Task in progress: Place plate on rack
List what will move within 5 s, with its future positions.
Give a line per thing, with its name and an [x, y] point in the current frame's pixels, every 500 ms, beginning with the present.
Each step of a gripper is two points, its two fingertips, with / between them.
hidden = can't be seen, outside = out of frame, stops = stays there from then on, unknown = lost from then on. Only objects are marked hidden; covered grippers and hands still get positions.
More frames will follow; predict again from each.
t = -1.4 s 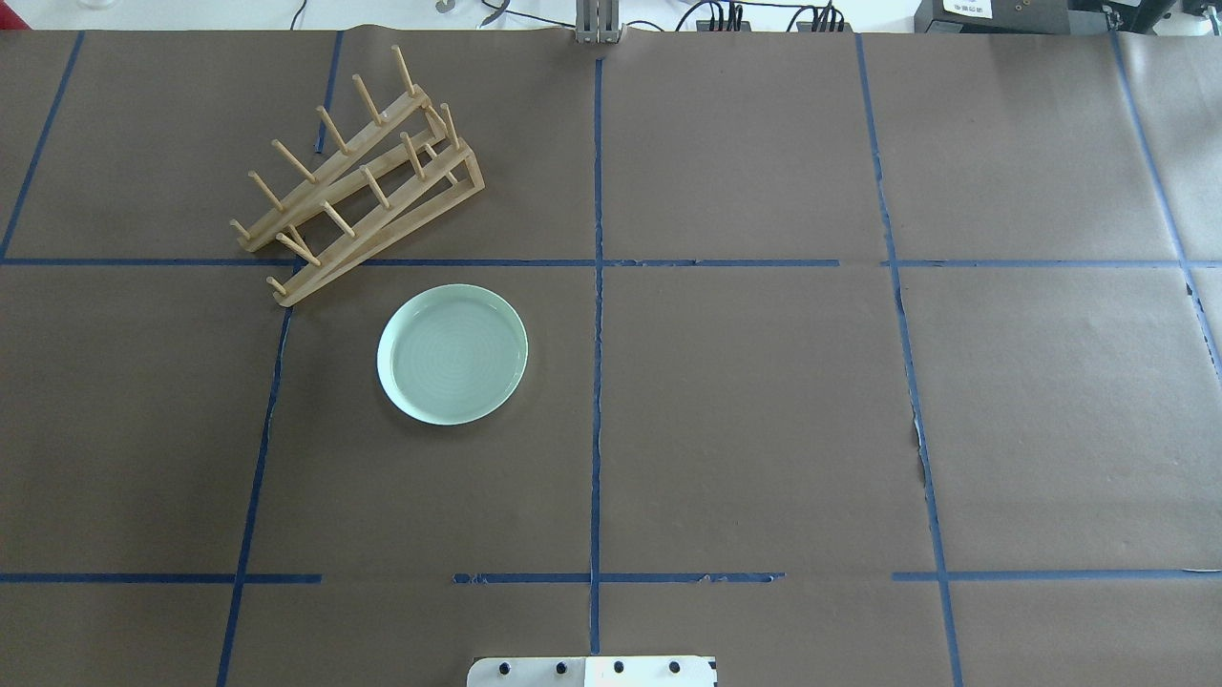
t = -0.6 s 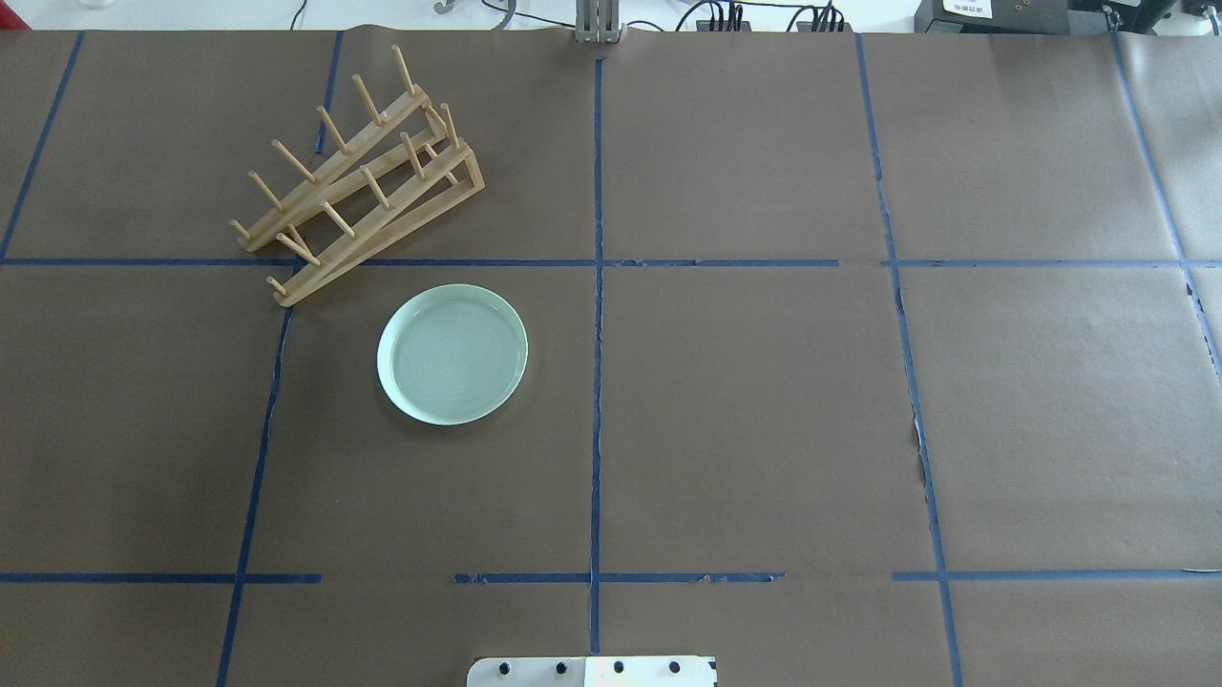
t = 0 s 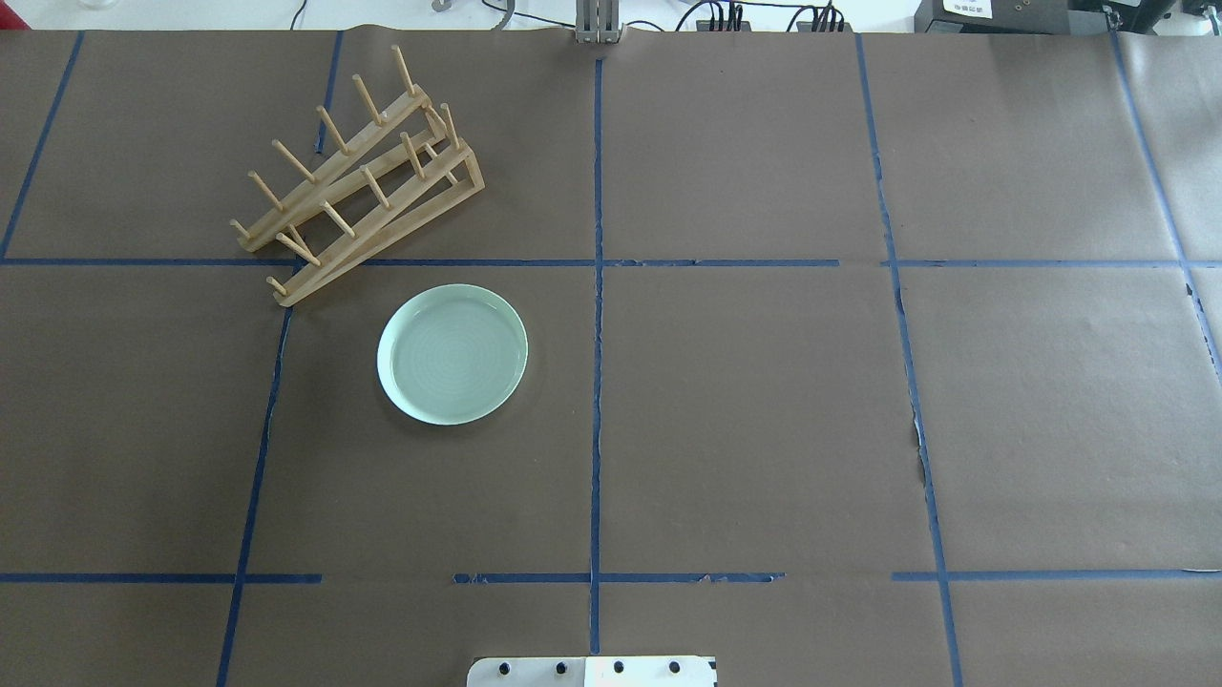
pale green plate: [453, 353] [453, 353] [453, 353] [453, 353] [453, 353] [453, 353] [452, 352] [447, 334] [432, 238] [417, 145] [399, 55]
gripper: outside outside outside [328, 293]/[409, 262] [450, 321]/[524, 301] [493, 332]/[547, 319] [512, 334]/[528, 331] [506, 316]/[514, 314] [456, 193]/[461, 188] [428, 122]/[431, 116] outside

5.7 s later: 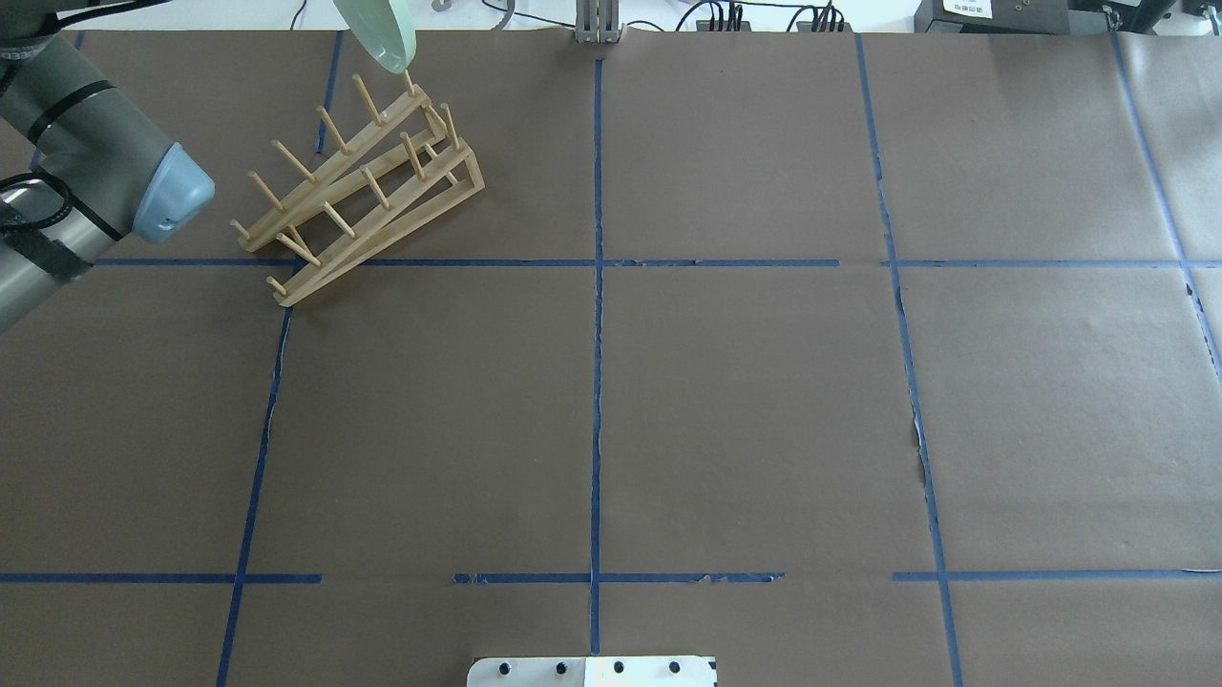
pale green plate: [372, 0] [380, 22] [395, 69] [401, 80] [407, 90] stops
gripper: outside outside [365, 27]/[376, 19] [374, 43]/[390, 24] [383, 58]/[405, 29] outside outside outside outside outside outside

